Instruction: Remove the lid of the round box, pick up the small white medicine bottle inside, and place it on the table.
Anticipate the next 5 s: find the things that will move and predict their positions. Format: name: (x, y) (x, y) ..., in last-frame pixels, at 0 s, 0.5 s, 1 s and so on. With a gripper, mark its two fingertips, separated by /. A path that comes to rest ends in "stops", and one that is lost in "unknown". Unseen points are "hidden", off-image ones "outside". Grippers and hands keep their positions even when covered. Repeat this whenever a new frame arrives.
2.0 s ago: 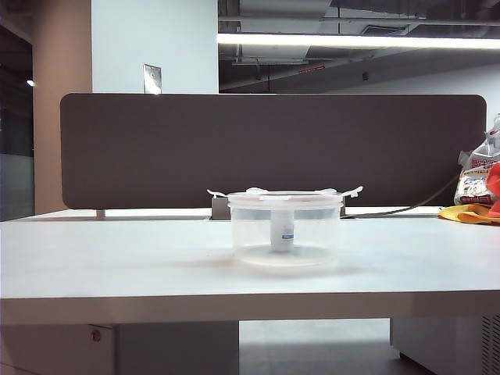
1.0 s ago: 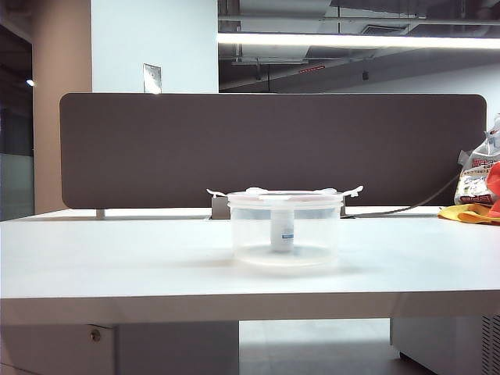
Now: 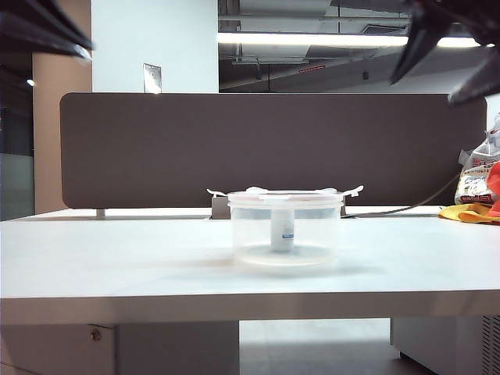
round translucent lid: (285, 196) (285, 196) (285, 196) (285, 196) (285, 196) (285, 195) (283, 185) (268, 165) (204, 162) (146, 187) (147, 249)
robot's left gripper: (83, 54)/(85, 50) (142, 125)/(164, 102) (164, 181)/(191, 151) (201, 191)/(221, 172) (204, 202)/(221, 186) (217, 201)/(226, 192) (222, 193)/(225, 190) (213, 175)/(215, 174) (155, 182)/(156, 181) (99, 190)/(101, 188) (81, 192)/(104, 182)
robot's right gripper: (398, 81)/(443, 101) (359, 148)/(405, 183) (344, 154)/(374, 180) (348, 170)/(374, 193) (341, 183)/(363, 203) (343, 186)/(354, 197) (346, 184)/(348, 186) (318, 157)/(318, 158) (244, 148)/(245, 149) (165, 167)/(177, 181) (161, 159)/(183, 184)

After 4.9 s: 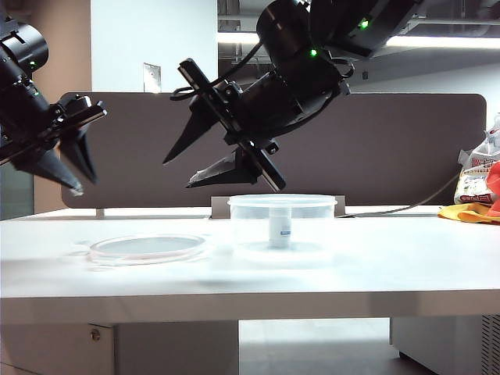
robot's left gripper: (86, 191)/(99, 185) (136, 171)/(156, 156) (172, 112)/(189, 103) outside outside outside stops
robot's right gripper: (164, 162)/(181, 182) (206, 102)/(228, 122) (268, 124)/(289, 133) (275, 147)/(296, 153) (270, 175)/(298, 182) (273, 187)/(310, 196) (265, 186)/(301, 196) (264, 196)/(287, 203) (263, 200)/(288, 208) (268, 210)/(285, 215) (269, 208)/(283, 213)

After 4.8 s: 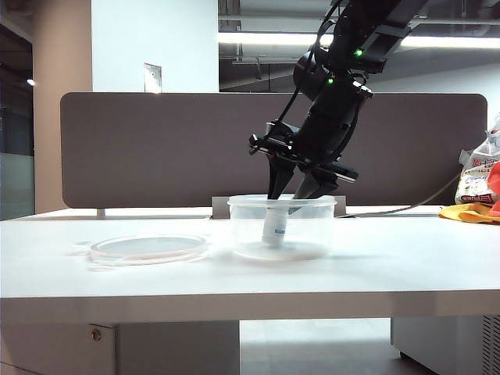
small white medicine bottle: (276, 223) (277, 207) (288, 186) (330, 170) (380, 174) (386, 188) (385, 209) (384, 224) (384, 228) stops
robot's left gripper: outside outside outside outside outside outside outside outside outside outside (63, 2)/(64, 1)
robot's right gripper: (268, 208)/(284, 213) (270, 205)/(285, 210) (280, 172)/(294, 175) (318, 148)/(334, 149) (376, 162)/(392, 163) (378, 171)/(394, 172) (376, 204)/(392, 205) (369, 209)/(394, 211) (365, 205)/(395, 207) (379, 97)/(393, 99) (404, 68)/(415, 71)

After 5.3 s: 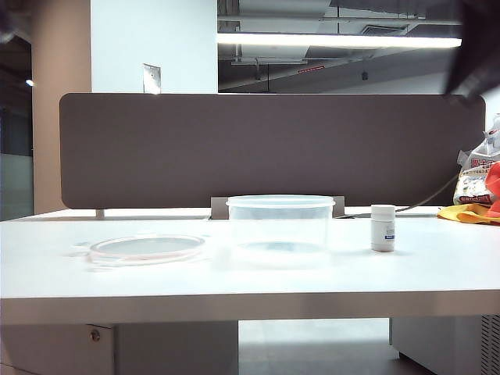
robot's left gripper: (2, 36)/(4, 35) outside outside outside outside stops
robot's right gripper: (453, 101)/(466, 105) outside outside outside outside outside outside outside outside outside outside

